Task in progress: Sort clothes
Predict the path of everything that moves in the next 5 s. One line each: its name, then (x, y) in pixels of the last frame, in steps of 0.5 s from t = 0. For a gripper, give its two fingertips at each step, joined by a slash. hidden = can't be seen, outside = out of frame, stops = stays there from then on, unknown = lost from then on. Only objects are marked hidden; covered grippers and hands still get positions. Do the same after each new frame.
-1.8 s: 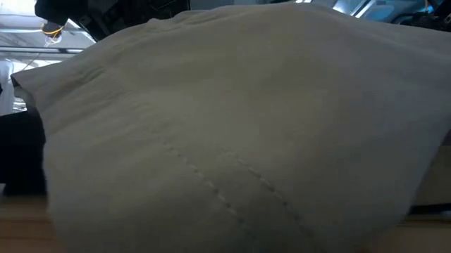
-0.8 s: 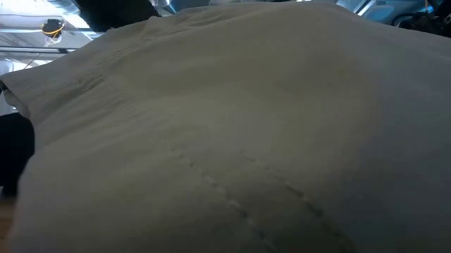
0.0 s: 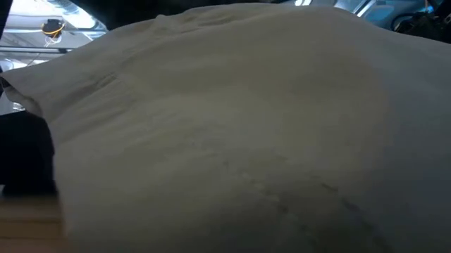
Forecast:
khaki shorts: (252, 132) (260, 130) (254, 131) (254, 131) (254, 131) (254, 131) (254, 131) (260, 126) (284, 106) (287, 100) (280, 88)
left gripper: (155, 63)/(183, 56) (151, 60)/(176, 53) outside outside outside outside outside (90, 79)/(118, 68) (127, 69)/(151, 59) (127, 62)/(151, 55) (130, 54)/(148, 47)

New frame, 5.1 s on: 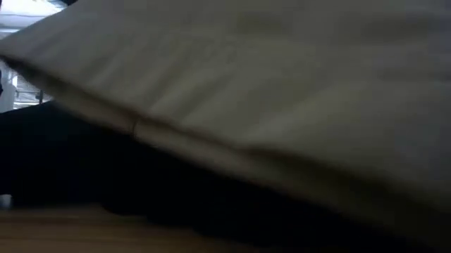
khaki shorts: (278, 86) (264, 109) (264, 109) (264, 109) (255, 116) (268, 121) (306, 65) (288, 28) (229, 28) (223, 48) (225, 55)
left gripper: (130, 53)/(148, 46) (127, 56)/(144, 49) (144, 42)/(162, 35) (137, 46)/(159, 39) (137, 60)/(151, 56) (144, 56)/(151, 53) outside outside outside (206, 30)/(218, 26) (193, 43)/(211, 36)

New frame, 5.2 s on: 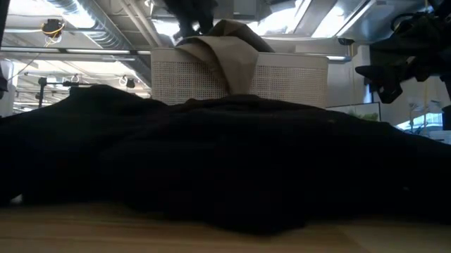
black garment: (218, 161) (218, 161) (218, 161) (218, 161) (220, 161) (227, 159) (228, 155) (211, 134) (207, 118) (203, 102) (202, 97)
left gripper: (187, 40)/(207, 32) outside outside outside (142, 113)/(140, 88) (134, 136)/(145, 126) (154, 110)/(160, 107) (169, 11)/(175, 8) (194, 8)/(200, 6) (219, 5)/(225, 3) (211, 23)/(223, 21)

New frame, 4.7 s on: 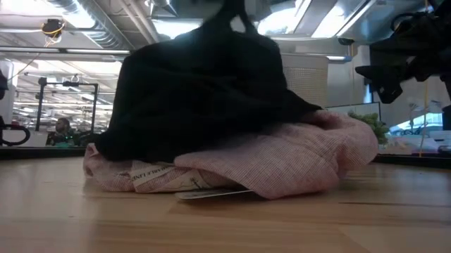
black garment: (202, 96) (202, 98) (202, 98) (202, 98) (208, 94) (238, 71) (256, 37) (247, 55) (249, 62) stops
left gripper: (229, 4)/(235, 2) (199, 37)/(214, 34) outside outside (154, 84)/(163, 70) (218, 39)/(224, 35) outside (196, 27)/(209, 25) (191, 49)/(206, 43) (209, 57)/(221, 47) (227, 65)/(235, 51)

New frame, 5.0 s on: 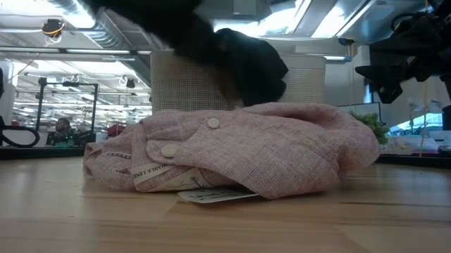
khaki shorts: (225, 66) (222, 54) (218, 42) (217, 48) (221, 62) stops
black garment: (248, 62) (245, 54) (242, 47) (242, 53) (241, 65) (240, 70) hidden hidden hidden hidden hidden
pink button shirt: (236, 149) (236, 149) (236, 149) (236, 149) (236, 149) (236, 149) (236, 149) (236, 149) (236, 149) (236, 150) (246, 150)
left gripper: (227, 65)/(235, 51) (221, 48)/(231, 37) (215, 32)/(226, 24) (210, 32)/(229, 28) (218, 58)/(238, 51) (220, 62)/(241, 53) outside outside (160, 79)/(161, 43) (166, 124)/(188, 113) (171, 152)/(196, 145)

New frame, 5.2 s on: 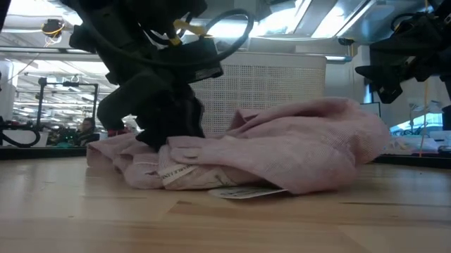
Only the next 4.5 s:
pink button shirt: (250, 150) (250, 141) (259, 50) (243, 32) (238, 40) (243, 52) (240, 56) stops
left gripper: (178, 158)/(197, 152) (187, 118)/(197, 115) outside (215, 7)/(223, 4) (207, 28)/(222, 14) (196, 50)/(219, 27) (187, 19)/(200, 15) (161, 37)/(168, 32) (135, 55)/(135, 48) (118, 56)/(115, 49)

